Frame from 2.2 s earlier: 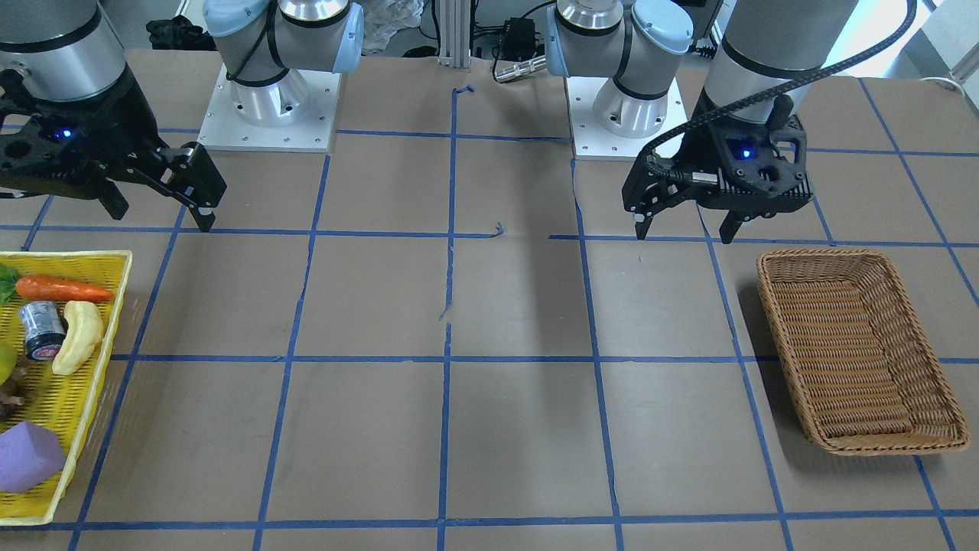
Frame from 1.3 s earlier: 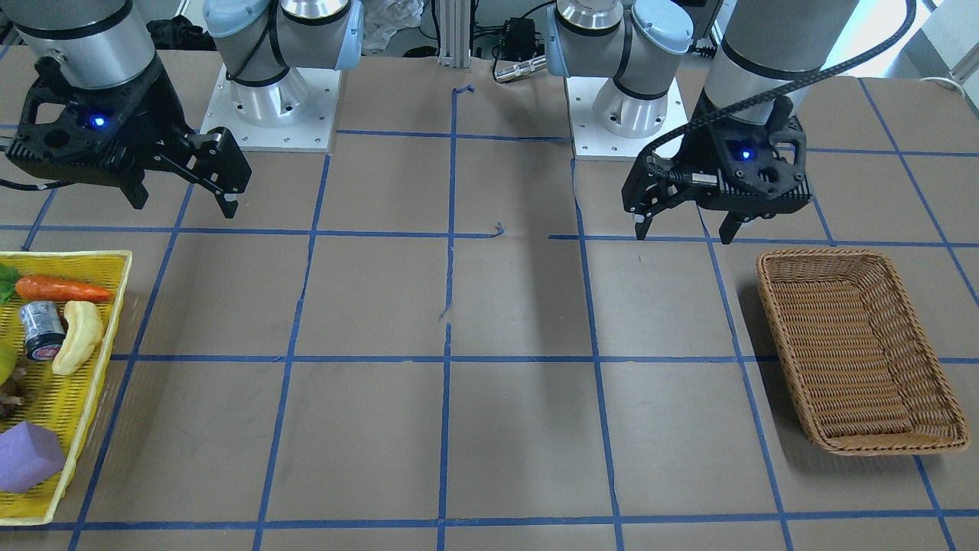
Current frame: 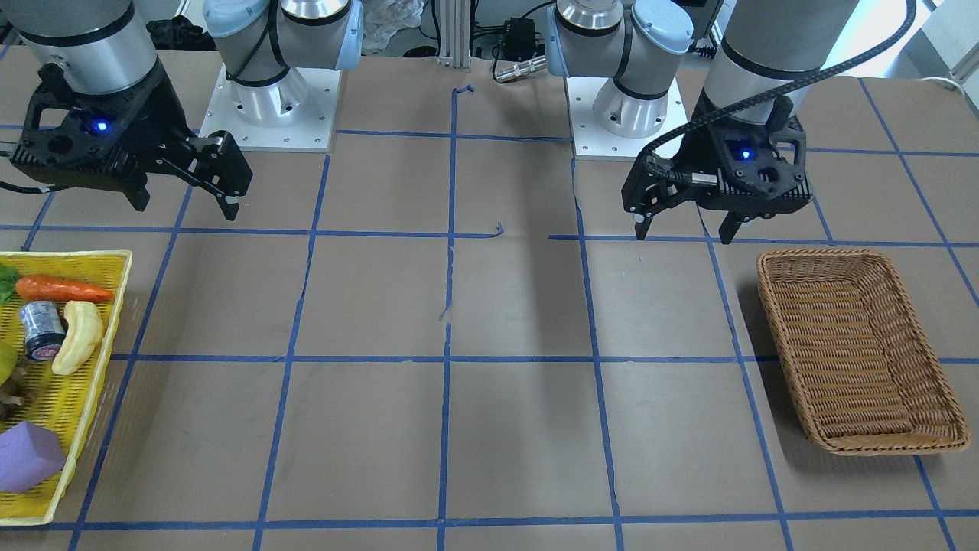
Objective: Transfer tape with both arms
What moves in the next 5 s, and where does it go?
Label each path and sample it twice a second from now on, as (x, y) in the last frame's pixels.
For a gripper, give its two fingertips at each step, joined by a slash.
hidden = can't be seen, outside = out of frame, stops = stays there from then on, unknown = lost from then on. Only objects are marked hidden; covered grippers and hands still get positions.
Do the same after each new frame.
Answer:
yellow tape roll: (2, 361) (2, 361) (2, 361) hidden hidden hidden (2, 361) hidden hidden hidden (259, 408)
robot's right gripper: (247, 226)/(171, 219) (248, 226)/(173, 220) (223, 248)/(150, 239) (133, 328)/(71, 311) (78, 379)/(22, 365) (58, 350)/(13, 339) (51, 350)/(25, 344) (44, 355)/(33, 353) (74, 355)/(60, 354) (229, 380)/(214, 378) (358, 409)/(344, 405)

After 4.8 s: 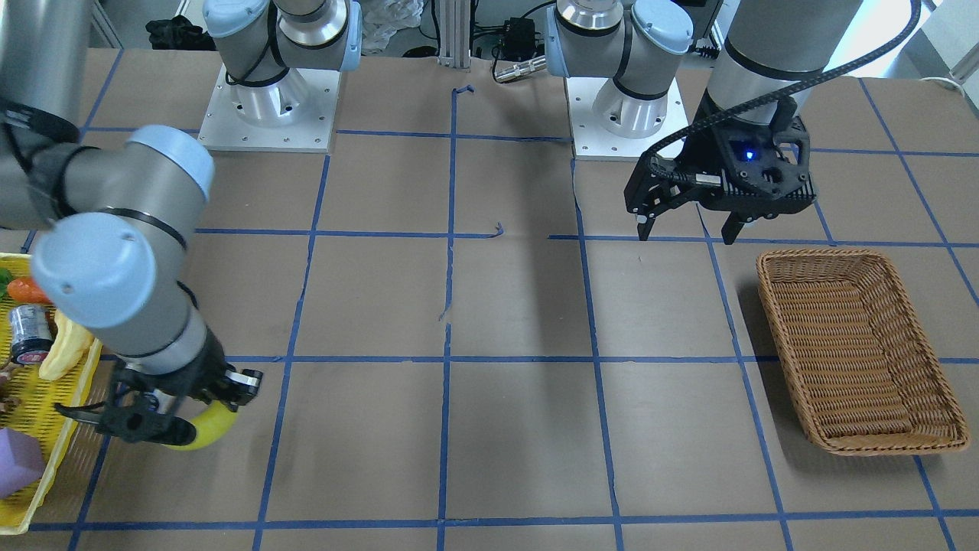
yellow tape roll: (200, 421) (329, 392) (419, 372) (424, 371) (429, 371) (431, 370) (431, 370) (431, 370) (431, 370) (427, 373) (473, 378)
robot's left gripper: (722, 237)/(644, 236) (723, 238)/(644, 236) (722, 238)/(644, 237) (722, 238)/(643, 237) (720, 245)/(642, 243) (663, 294)/(589, 288) (551, 340)/(488, 337) (522, 358)/(465, 357) (506, 353)/(454, 353) (486, 353)/(467, 353) (482, 354)/(468, 354)
robot's right gripper: (307, 401)/(293, 398) (414, 386)/(401, 382) (476, 354)/(464, 351) (483, 352)/(464, 348) (444, 352)/(384, 345) (295, 292)/(225, 290) (269, 235)/(199, 233) stops

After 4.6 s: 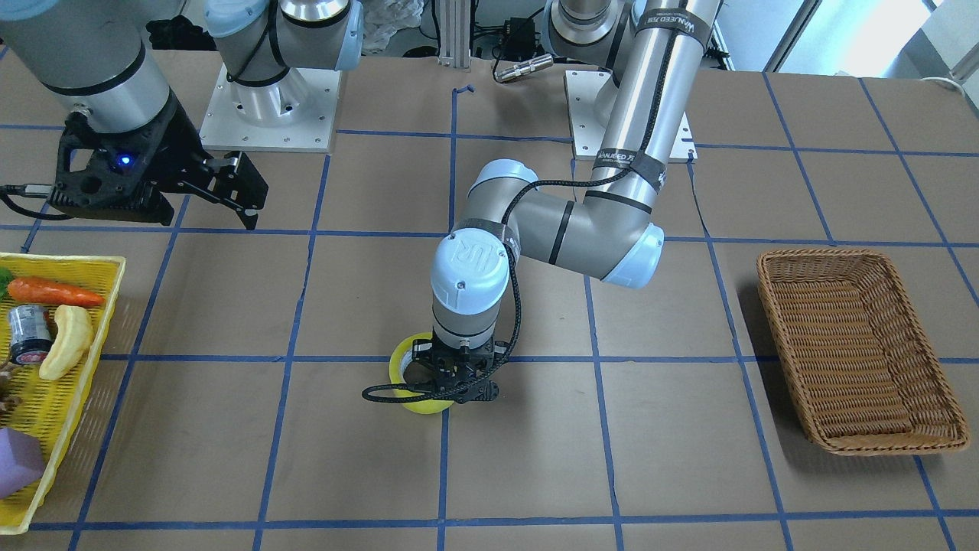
yellow tape roll: (425, 373) (490, 380) (577, 379) (715, 363) (852, 346) (872, 351) (861, 362) (852, 370) stops
robot's left gripper: (480, 352)/(467, 352) (495, 357)/(482, 357) (622, 365)/(607, 365) (810, 362)/(795, 361) (925, 336)/(909, 335) (933, 331)/(919, 328) (949, 346)/(906, 337) outside/(914, 332) (907, 296)/(821, 290) (702, 227)/(619, 228) (722, 224)/(640, 227)

